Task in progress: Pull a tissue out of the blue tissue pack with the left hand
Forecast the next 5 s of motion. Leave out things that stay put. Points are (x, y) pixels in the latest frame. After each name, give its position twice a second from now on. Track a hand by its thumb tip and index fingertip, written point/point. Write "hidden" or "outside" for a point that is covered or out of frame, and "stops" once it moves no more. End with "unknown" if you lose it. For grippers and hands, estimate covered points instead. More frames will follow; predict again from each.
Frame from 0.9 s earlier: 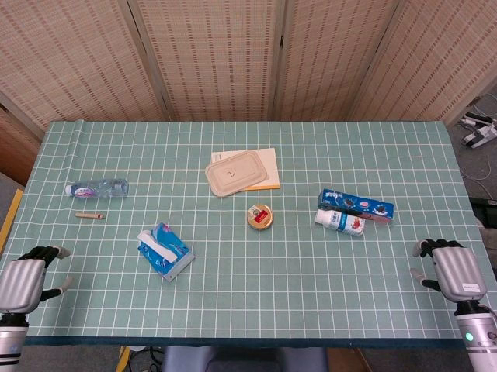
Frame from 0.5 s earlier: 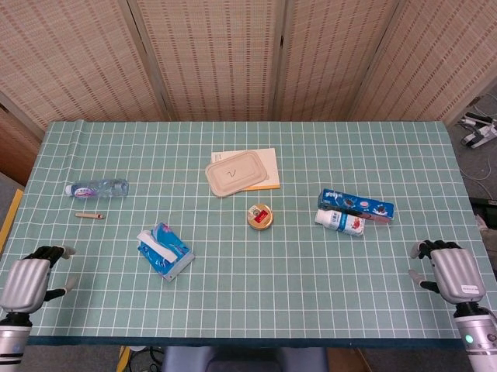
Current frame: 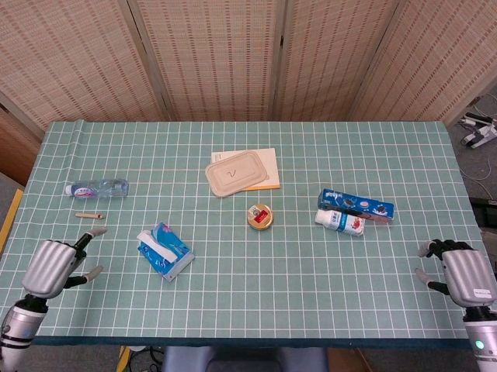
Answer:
white tissue: (158, 246) (158, 246) (158, 246) (158, 246) (159, 248) (159, 249) (156, 245) (159, 237) (185, 233) (196, 227) (196, 227)
left hand: (102, 267)/(106, 229) (137, 270)/(155, 232) (148, 262)/(163, 228) (148, 255)/(159, 231) (149, 248)/(154, 238) (149, 246)/(154, 239) (144, 236)/(151, 228) (143, 221)/(151, 203) (162, 225)/(172, 174) (126, 246)/(134, 196) (82, 284)/(84, 246)
right hand: (416, 270)/(420, 255) (429, 271)/(433, 257) (433, 272)/(437, 257) (430, 272)/(434, 258) (430, 272)/(433, 257) (429, 272)/(433, 257) (428, 272)/(432, 258) (427, 272)/(432, 258) (427, 272)/(431, 258) (424, 272)/(429, 258) (421, 272)/(426, 259)

